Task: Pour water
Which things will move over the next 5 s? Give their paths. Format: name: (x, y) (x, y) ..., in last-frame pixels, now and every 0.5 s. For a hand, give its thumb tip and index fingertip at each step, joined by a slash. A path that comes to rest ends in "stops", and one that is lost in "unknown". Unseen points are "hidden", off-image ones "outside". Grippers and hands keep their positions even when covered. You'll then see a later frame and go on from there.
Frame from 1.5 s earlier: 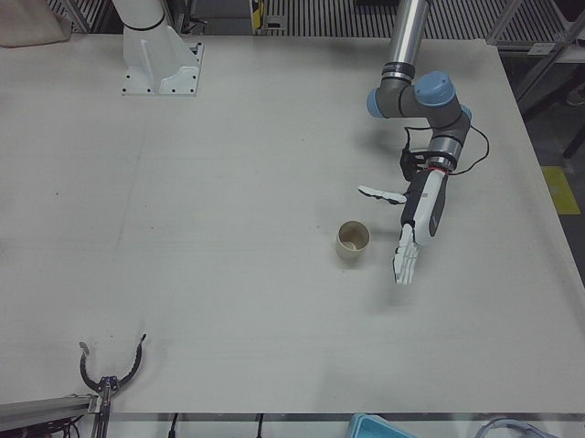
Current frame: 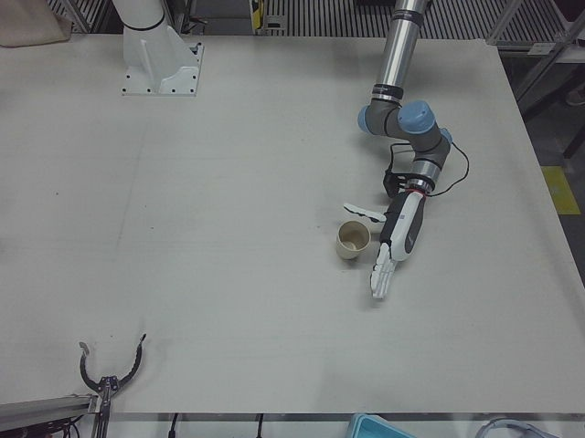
beige cup: (353, 240) (353, 240) (353, 240) (354, 240) (357, 241) (351, 233) (345, 225) (339, 218) (341, 215) (343, 213) (346, 212)
right five-fingered robot hand: (345, 206)/(376, 294) (341, 209)/(364, 288) (338, 212)/(352, 282) (336, 217)/(344, 273) (338, 229)/(348, 258) (332, 222)/(342, 249) (324, 214)/(334, 242) (318, 207)/(329, 235) (320, 204)/(331, 233) (322, 202)/(333, 230) (325, 201)/(335, 229)

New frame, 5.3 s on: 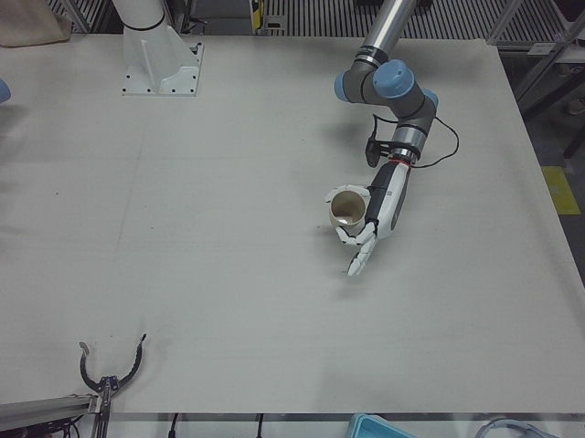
beige cup: (347, 211) (348, 211) (323, 211) (293, 212) (234, 203) (123, 175) (91, 162) (83, 154) (81, 152) (96, 167) (155, 185)
right five-fingered robot hand: (326, 201)/(336, 228) (327, 201)/(337, 228) (303, 199)/(311, 229) (275, 198)/(281, 230) (220, 187)/(220, 221) (118, 157)/(104, 195) (90, 144)/(71, 182) (84, 136)/(63, 174) (84, 134)/(61, 172) (96, 148)/(77, 187) (148, 167)/(139, 206)

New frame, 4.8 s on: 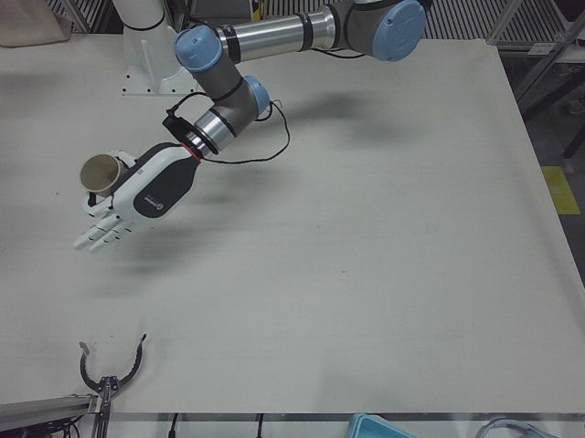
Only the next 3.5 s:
beige cup: (104, 176) (221, 198) (337, 219) (367, 227) (392, 235) (407, 241) (409, 245) (414, 245)
right five-fingered robot hand: (102, 155)/(86, 196) (207, 182)/(206, 218) (312, 209)/(326, 239) (343, 218)/(358, 246) (369, 226)/(385, 253) (385, 220)/(407, 265) (389, 200)/(422, 284) (391, 192)/(445, 284)

